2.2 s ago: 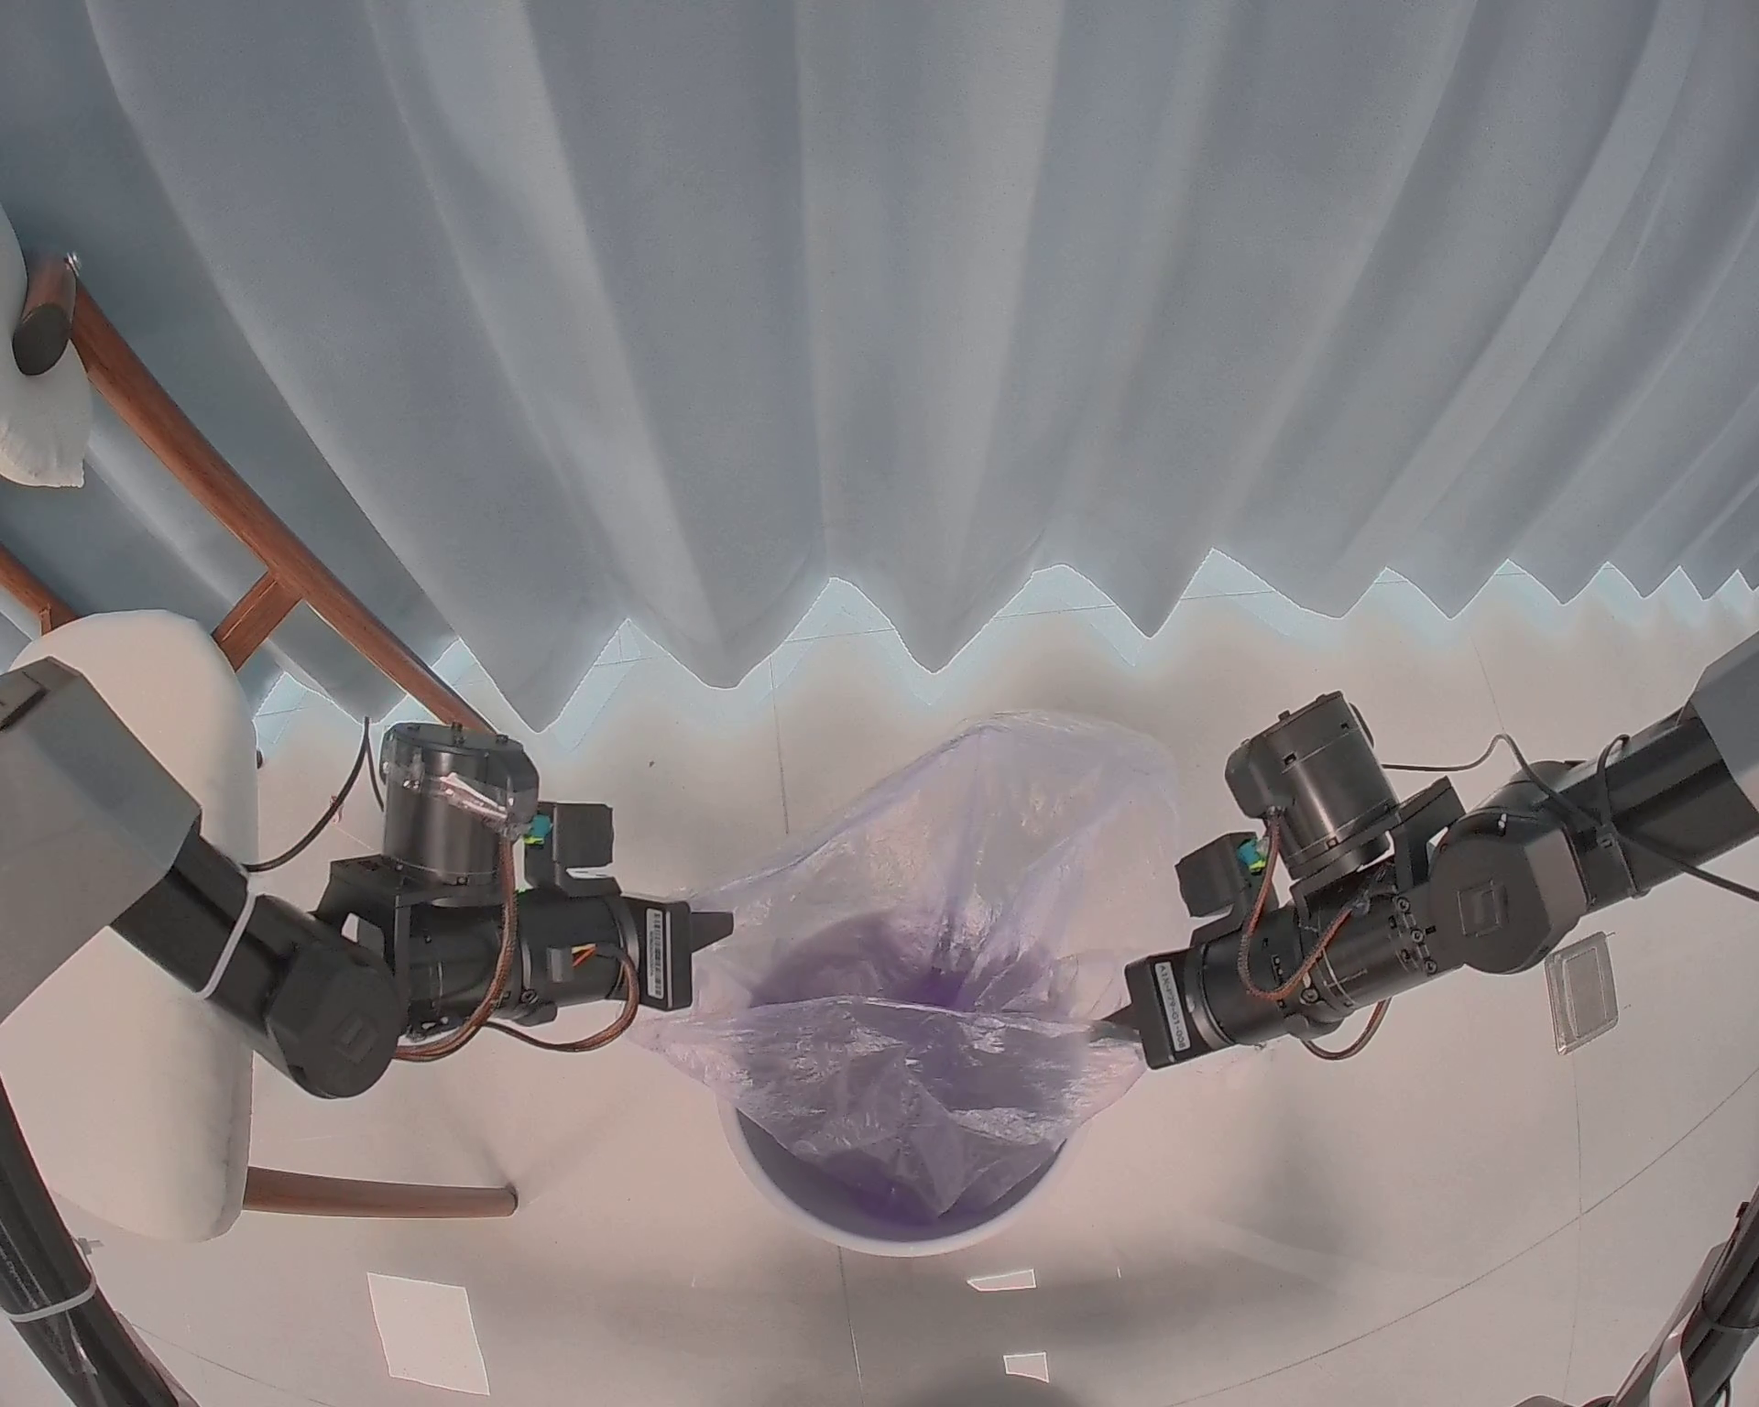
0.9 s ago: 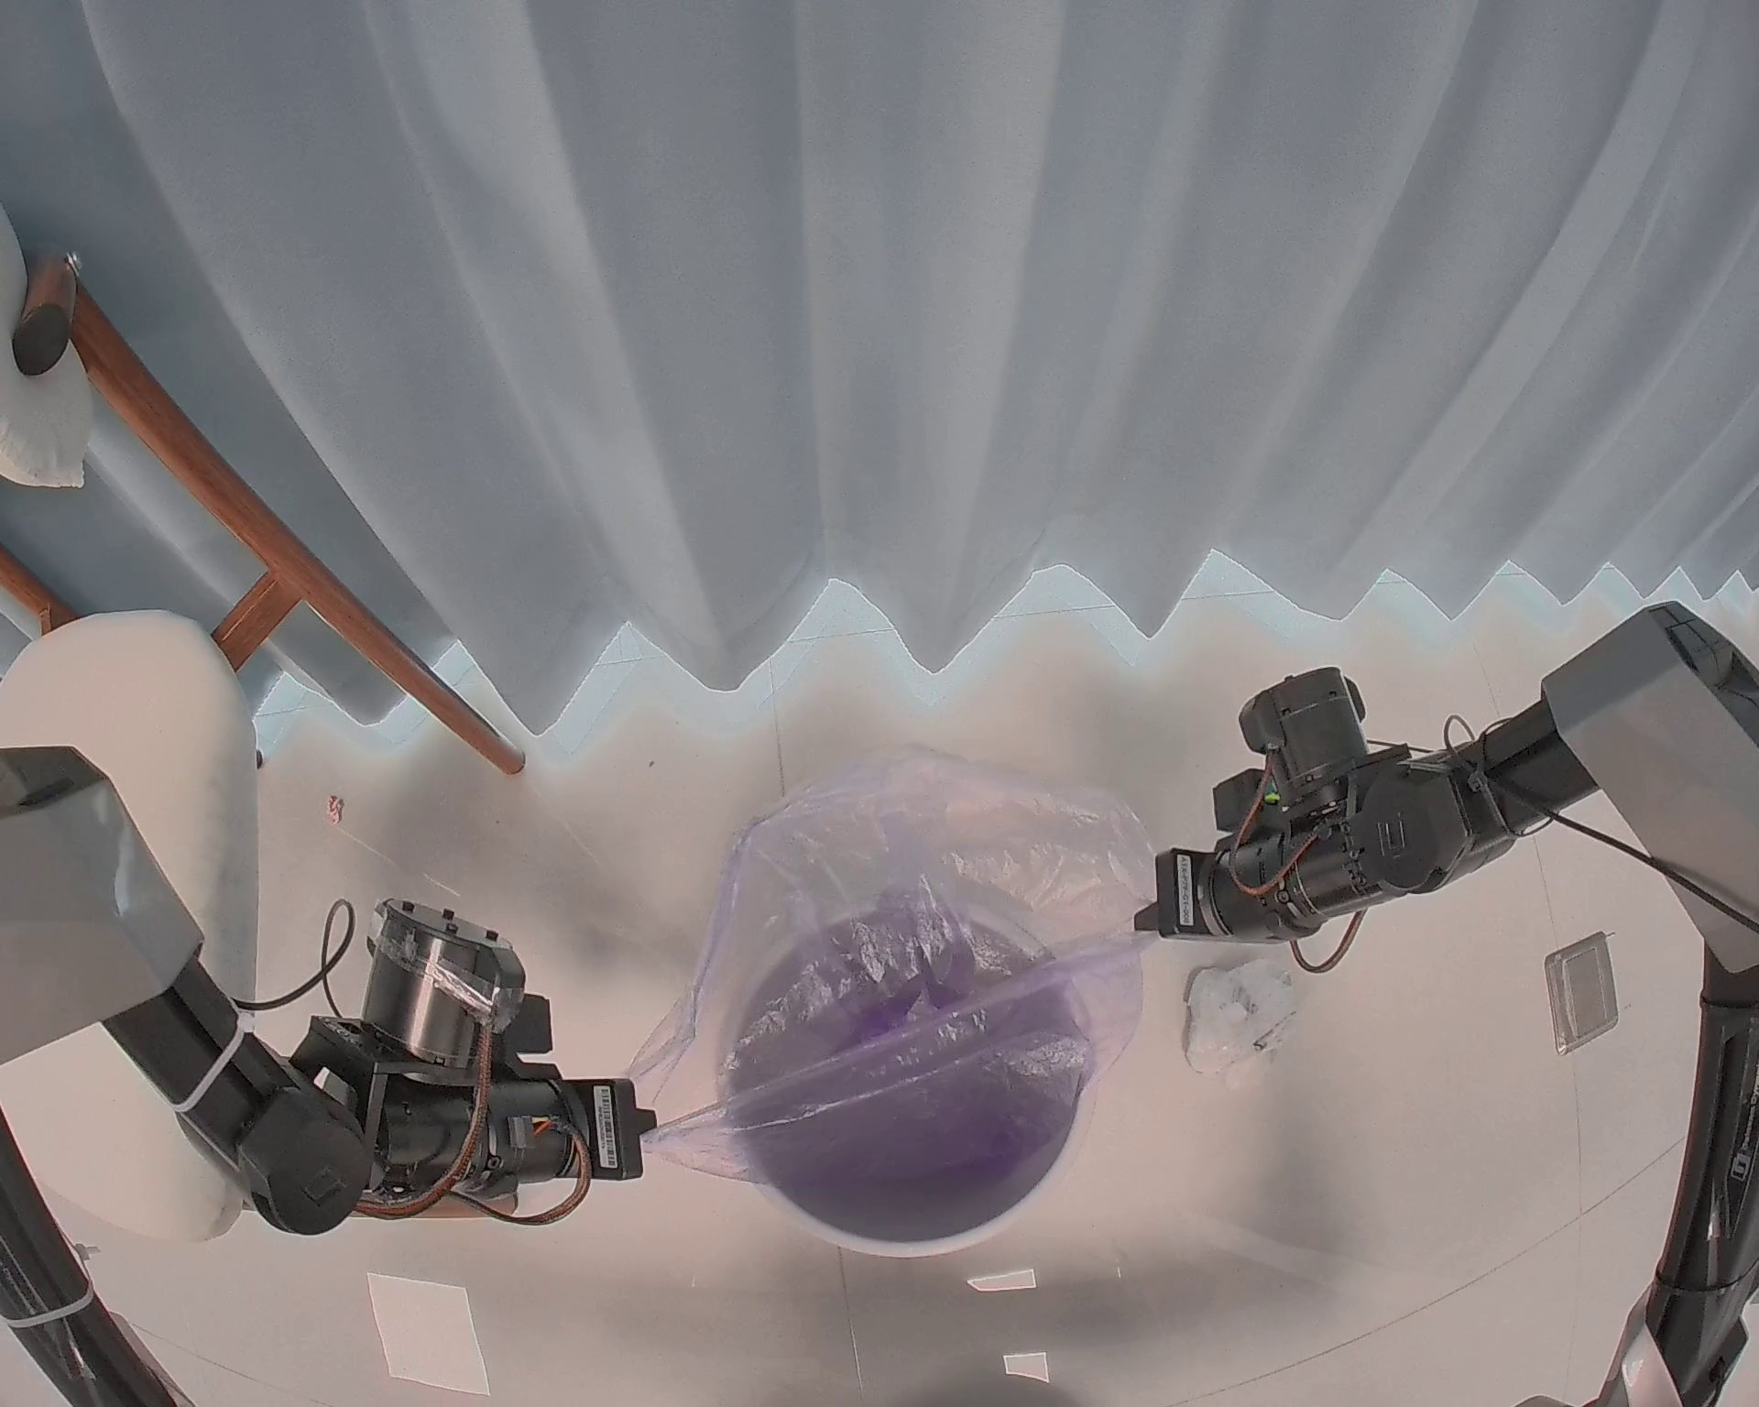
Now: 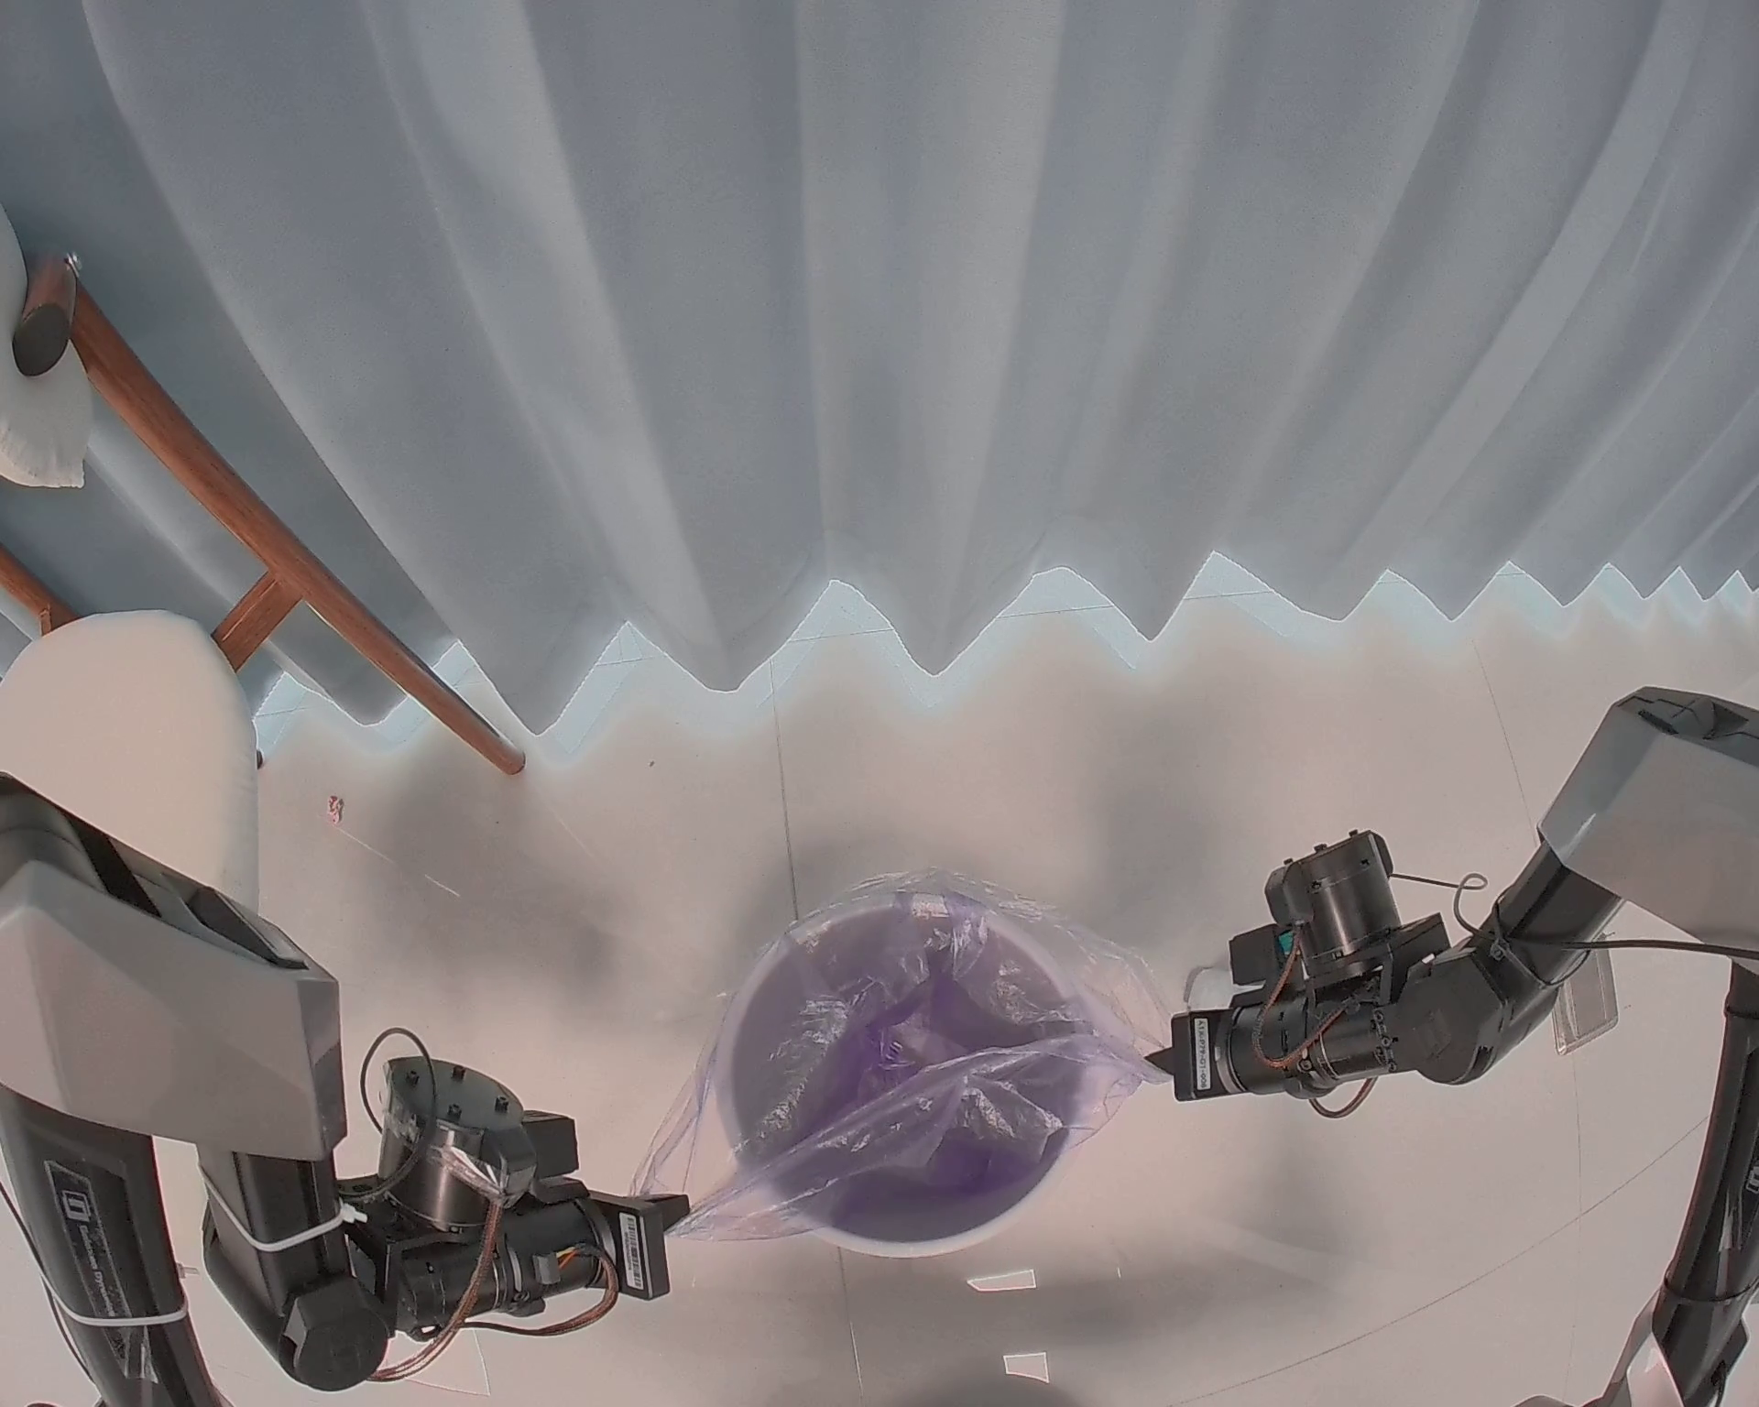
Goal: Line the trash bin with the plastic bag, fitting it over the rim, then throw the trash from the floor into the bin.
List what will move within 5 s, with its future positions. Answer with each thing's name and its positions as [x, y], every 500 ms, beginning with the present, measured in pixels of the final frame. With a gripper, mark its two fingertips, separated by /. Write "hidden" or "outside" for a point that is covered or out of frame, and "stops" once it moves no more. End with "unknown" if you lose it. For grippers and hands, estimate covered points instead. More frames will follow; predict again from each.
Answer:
purple plastic bag: [907, 1052] [901, 1064] [901, 1037] [900, 965] [895, 895] [890, 890] [890, 894] [889, 910] stops
round white trash bin: [901, 1066] [901, 1066] [903, 1042] [905, 970] [907, 898] stops
robot's left gripper: [677, 1198]/[683, 1199] [643, 1217]/[680, 1224] [614, 1154]/[744, 1166] [596, 1063]/[719, 1057] [576, 936]/[657, 856] [467, 1011]/[490, 921] [455, 1028]/[477, 945] [539, 1122]/[593, 1080] [559, 1169]/[633, 1139] [622, 1239]/[714, 1220] [663, 1194]/[767, 1140]
robot's right gripper: [1147, 1073]/[1153, 1072] [1134, 1068]/[1183, 1060] [1124, 1015]/[1220, 1026] [1107, 988]/[1204, 1039] [945, 836]/[1060, 935] [865, 885]/[977, 976] [897, 954]/[919, 971] [916, 1095]/[924, 1100] [888, 1182]/[953, 1212] [908, 1051]/[1036, 1139] [1010, 937]/[1120, 1030]

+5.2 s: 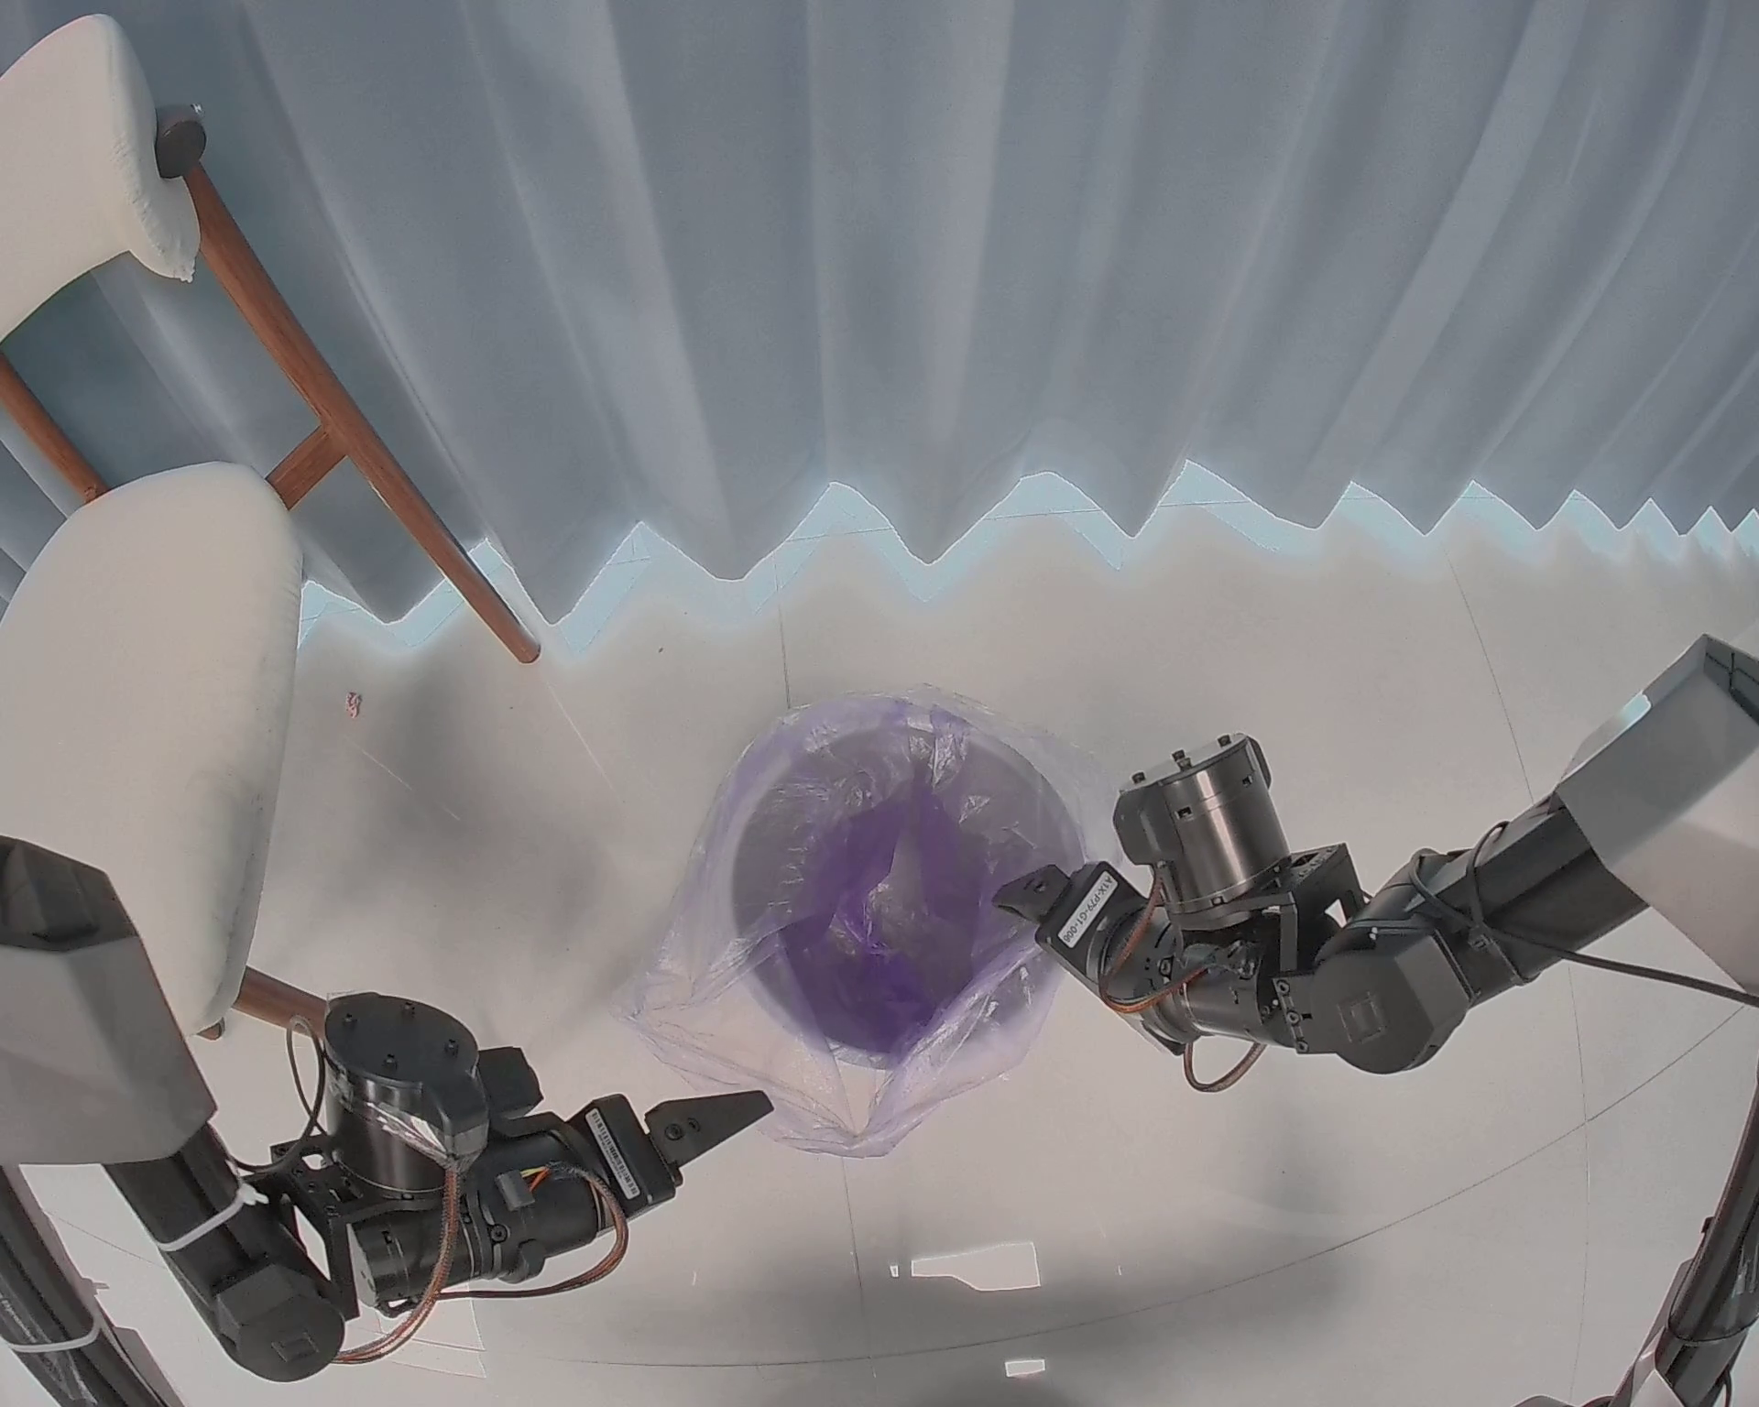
robot's left gripper: [665, 1162]/[763, 1100] [670, 1160]/[762, 1100] [667, 1166]/[758, 1105] [676, 1099]/[750, 1038] [712, 1069]/[716, 1066] [681, 1129]/[685, 1125] [676, 1091]/[688, 1082] [684, 1047]/[766, 977] [719, 1032]/[737, 1016] [693, 1096]/[698, 1093] [703, 1117]/[708, 1115]
robot's right gripper: [1002, 913]/[1109, 1005] [1047, 960]/[1053, 966] [1096, 1028]/[1102, 1033] [1097, 1039]/[1104, 1043] [1097, 1041]/[1103, 1046] [1115, 1080]/[1121, 1083] [1110, 1098]/[1116, 1101] [1100, 1098]/[1106, 1101] [1099, 1099]/[1106, 1103] [1116, 1116]/[1123, 1119] [1078, 1099]/[1084, 1102]

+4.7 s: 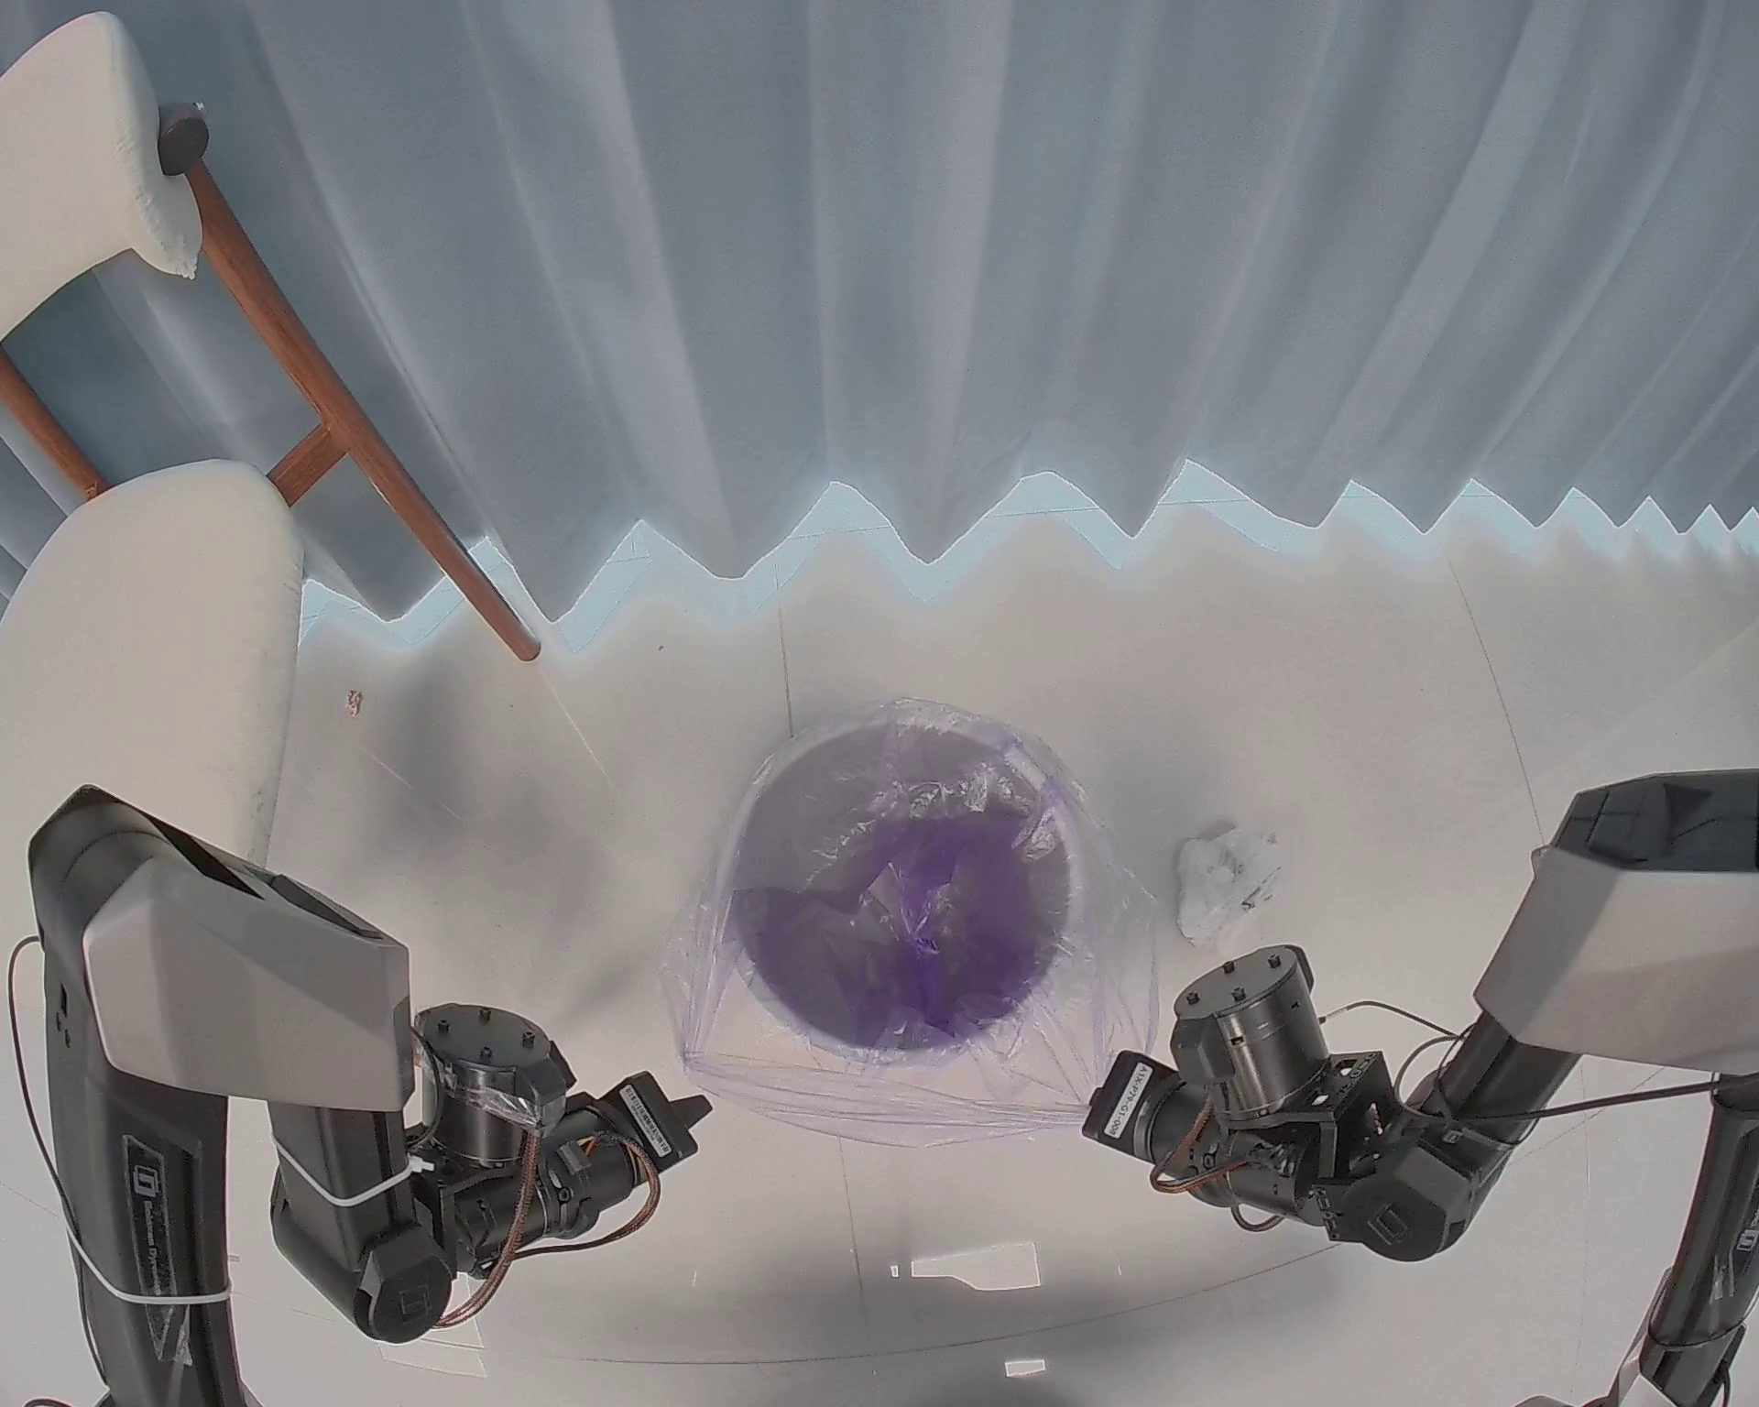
purple plastic bag: [910, 923] [903, 910] [899, 896] stops
robot's left gripper: [700, 1104]/[704, 1100] [703, 1096]/[708, 1093] [680, 1075]/[685, 1071] [685, 1083]/[690, 1080] [709, 1053]/[713, 1050] [658, 1097]/[750, 1040] [698, 1039]/[717, 1028] [710, 1039]/[714, 1036] [712, 1022]/[717, 1020] [718, 1000]/[731, 994] [639, 1072]/[741, 1033]
robot's right gripper: [1096, 1107]/[1103, 1110] [1074, 1080]/[1080, 1083] [1066, 1025]/[1073, 1028] [1049, 1030]/[1150, 1073] [1090, 1018]/[1191, 1066] [1101, 1012]/[1202, 1061] [1107, 1021]/[1209, 1069] [1107, 1021]/[1209, 1069] [1115, 1024]/[1216, 1072] [1128, 1031]/[1228, 1079] [1142, 1041]/[1243, 1088]

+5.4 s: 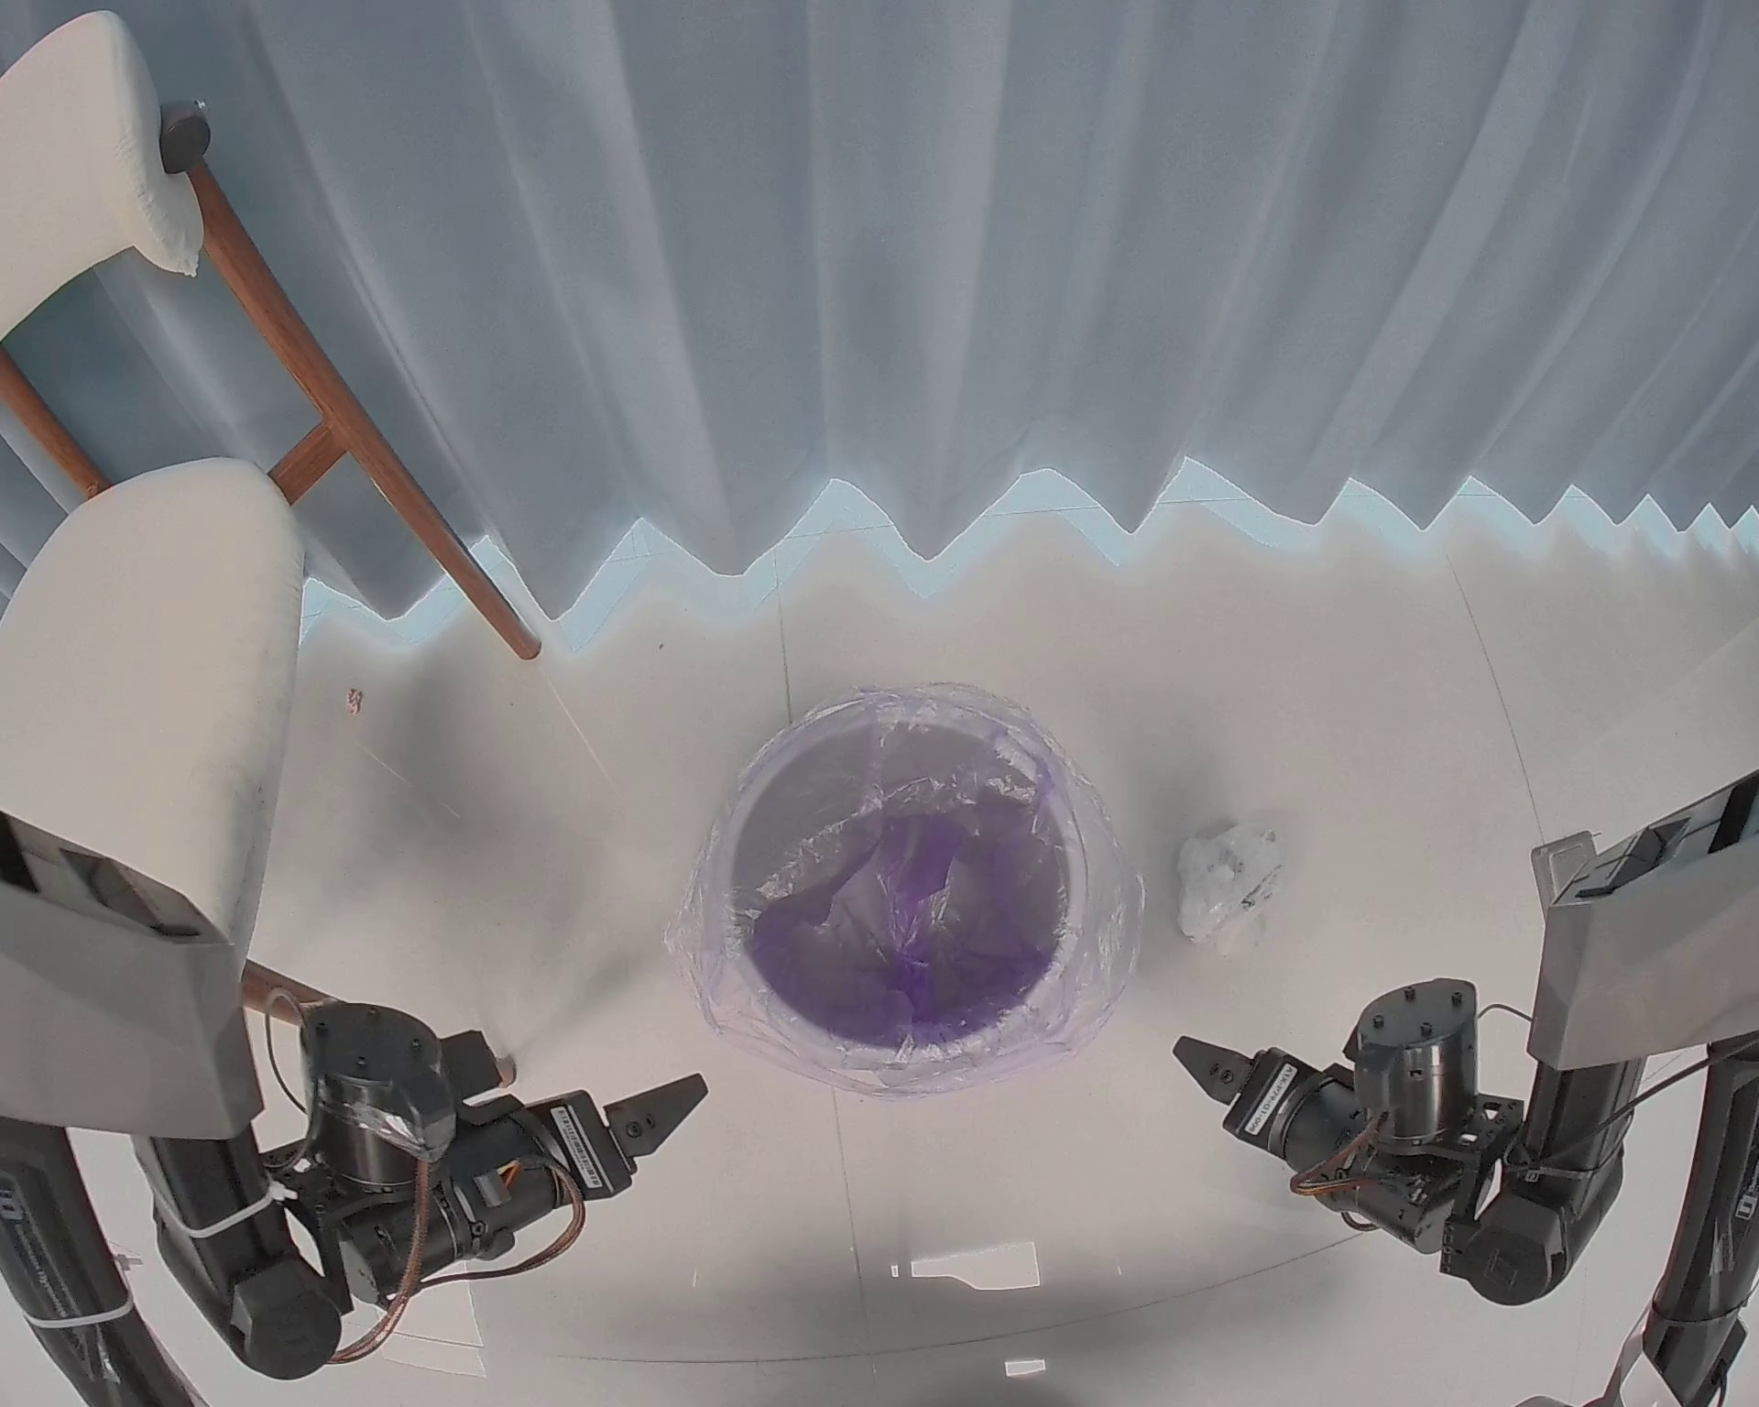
purple plastic bag: [910, 888] [911, 903] [913, 955] [913, 987] [913, 989] [922, 992] [937, 996] [959, 1034] [914, 1060] [886, 1065] [898, 1060]
round white trash bin: [907, 893] [906, 906] [904, 955] [904, 987] [904, 989] [913, 993] [928, 998] [946, 1032] [901, 1049] [874, 1052] [884, 1046]
robot's left gripper: [586, 1113]/[696, 1084] [598, 1034]/[708, 1034] [635, 979]/[754, 982] [723, 1176]/[844, 1104] [762, 1162]/[872, 1086] [794, 1119]/[856, 1072] [799, 1085]/[813, 1076] [786, 1018]/[803, 1018] [758, 971]/[772, 979] [735, 922]/[748, 930] [682, 888]/[793, 947]
robot's right gripper: [1180, 1058]/[1275, 1105] [1242, 1058]/[1329, 1092] [1272, 1015]/[1354, 1043] [1293, 1007]/[1375, 1046] [1303, 1011]/[1384, 1055] [1301, 1021]/[1384, 1064] [1302, 1022]/[1379, 1073] [1297, 1031]/[1376, 1080] [1296, 1043]/[1377, 1092] stops

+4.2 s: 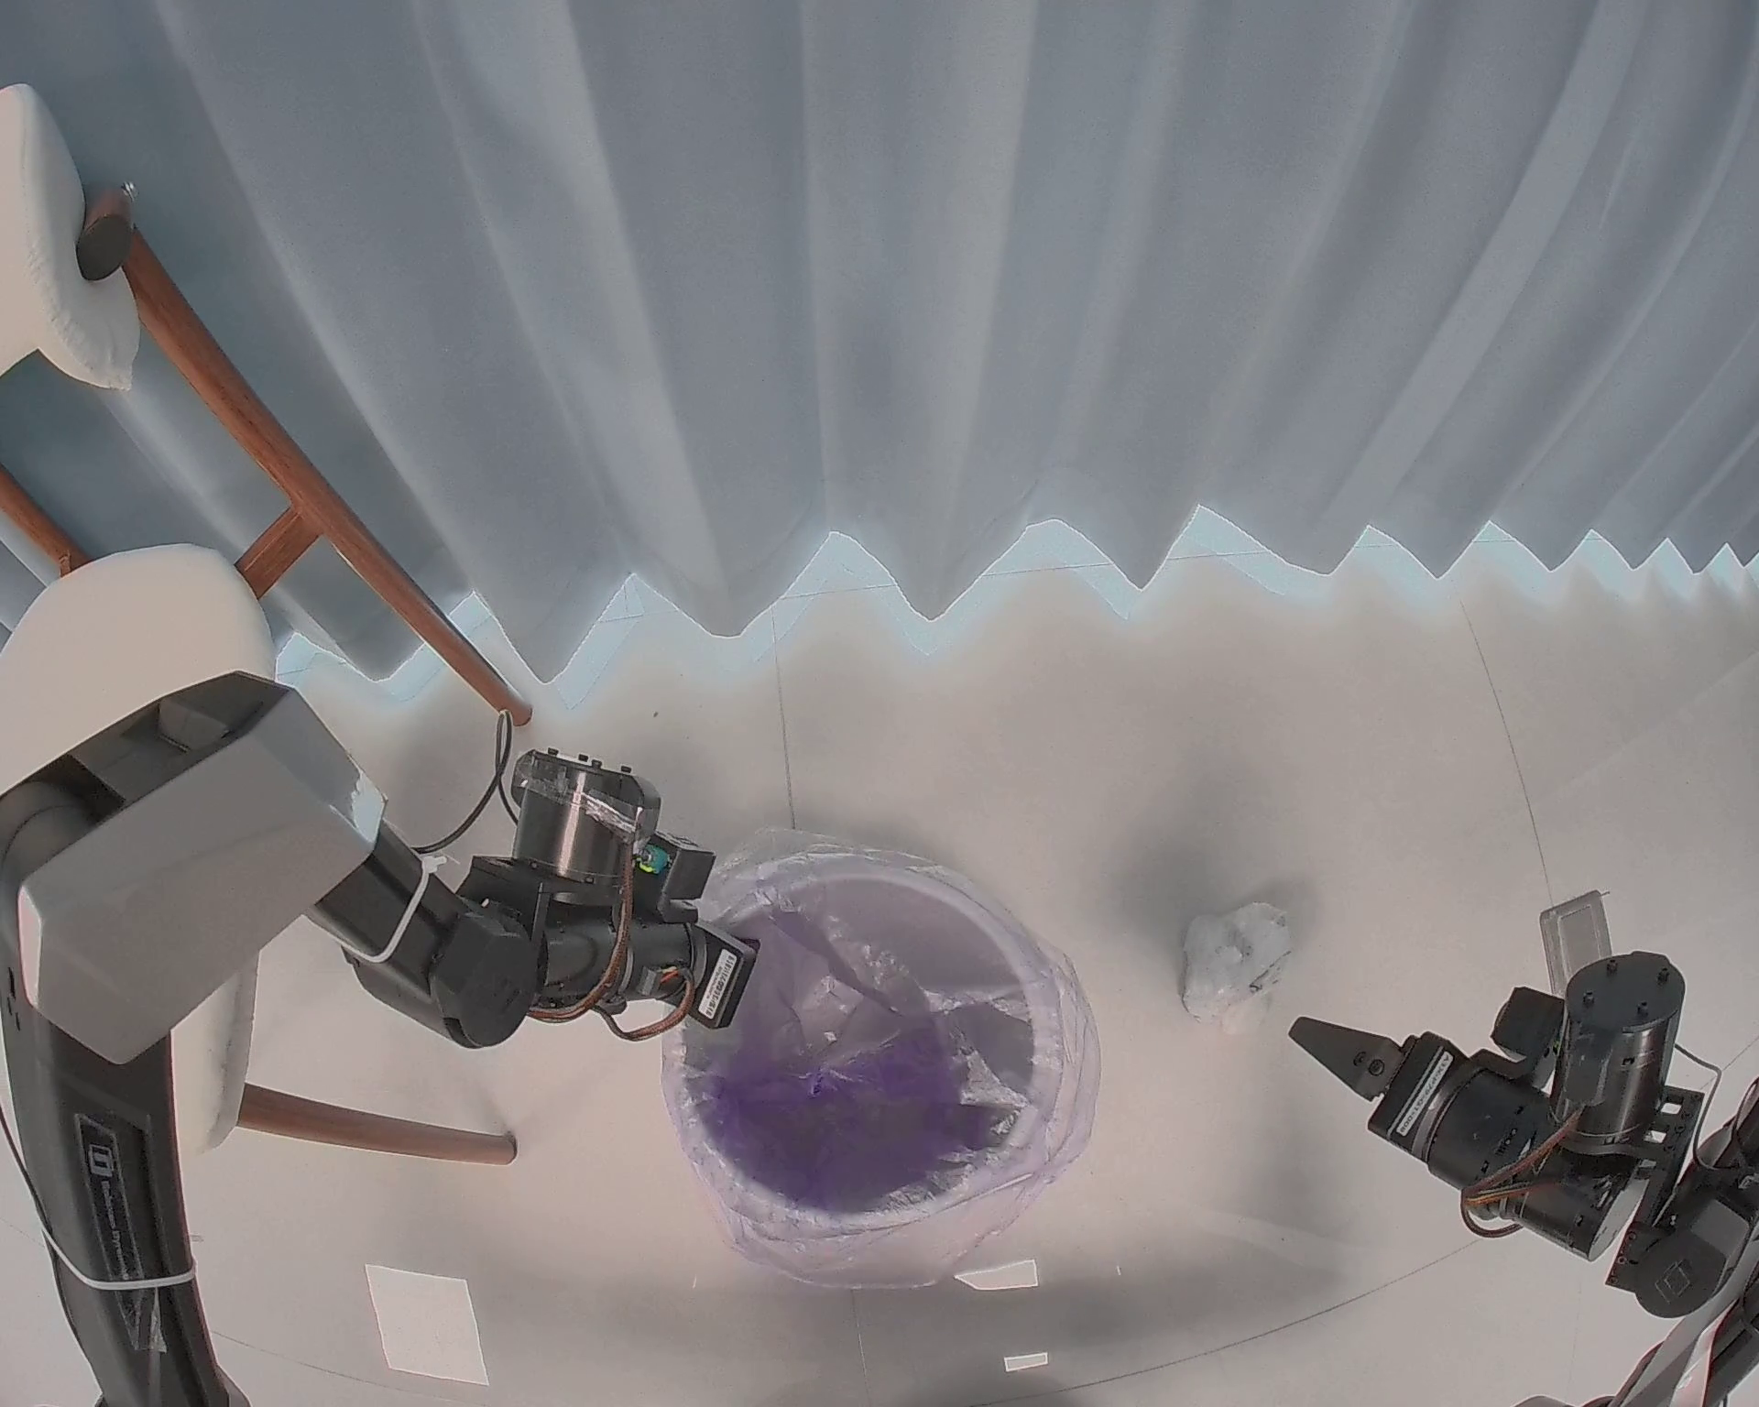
purple plastic bag: [877, 1061] [892, 1069] [897, 1037] [893, 980] [890, 925] [888, 881] [888, 862] stops
round white trash bin: [866, 1047] [879, 1055] [882, 1023] [878, 965] [874, 908] [872, 858] [871, 838] stops
robot's left gripper: [738, 932]/[752, 940] [717, 910]/[770, 940] [664, 875]/[780, 936] [577, 951]/[711, 977] [405, 1011]/[519, 1026] [290, 1000]/[379, 968] [282, 1038]/[370, 1010] [282, 1053]/[373, 1029] [284, 1058]/[383, 1054] [296, 1060]/[391, 1061] [417, 1098]/[517, 1147]
robot's right gripper: [1296, 1043]/[1376, 1094] [1296, 1046]/[1376, 1097] [1298, 1046]/[1378, 1097] [1291, 1051]/[1372, 1101] [1155, 983]/[1247, 1021] [1100, 934]/[1192, 975] [1061, 895]/[1154, 938] [1114, 938]/[1119, 941] [1103, 974]/[1109, 975] [1061, 951]/[1159, 977] [1191, 912]/[1288, 957]

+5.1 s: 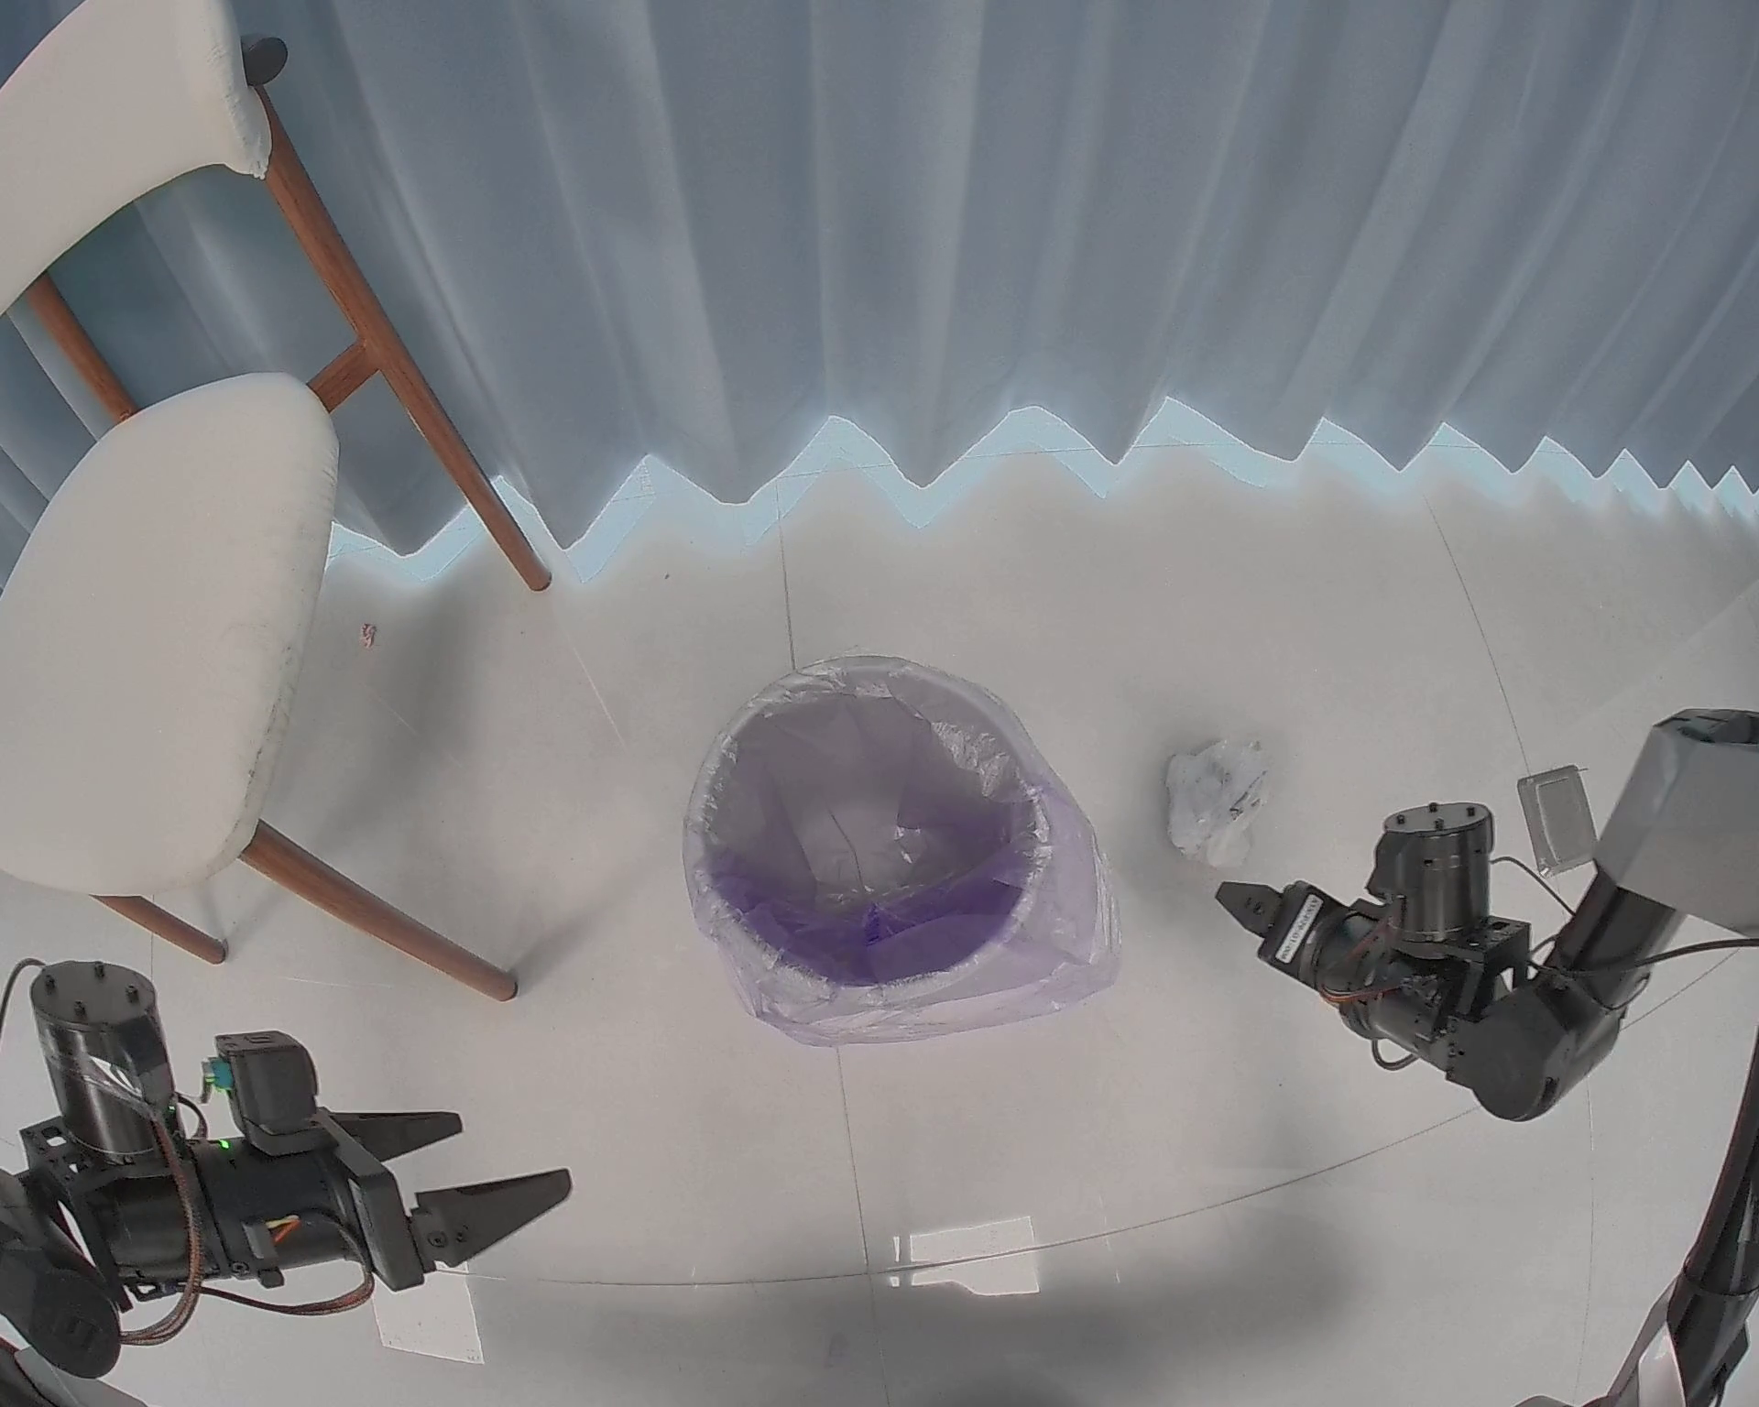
robot's left gripper: [456, 1117]/[559, 1175] [589, 1143]/[711, 1201] [647, 1080]/[771, 1095] [697, 1050]/[815, 1037] [733, 1011]/[846, 995] [728, 1027]/[843, 1008] [710, 1054]/[827, 1053] [689, 1069]/[810, 1062] [538, 1079]/[657, 1059] [555, 1002]/[656, 967] [594, 929]/[689, 892]
robot's right gripper: [1222, 904]/[1315, 957] [1350, 906]/[1425, 984] [1381, 907]/[1449, 988] [1380, 907]/[1448, 988] [1382, 913]/[1450, 994] [1409, 968]/[1474, 1043] [1413, 966]/[1478, 1040] [1410, 970]/[1475, 1044] [1387, 990]/[1456, 1059] [1373, 1002]/[1445, 1068] [1372, 1008]/[1444, 1074]

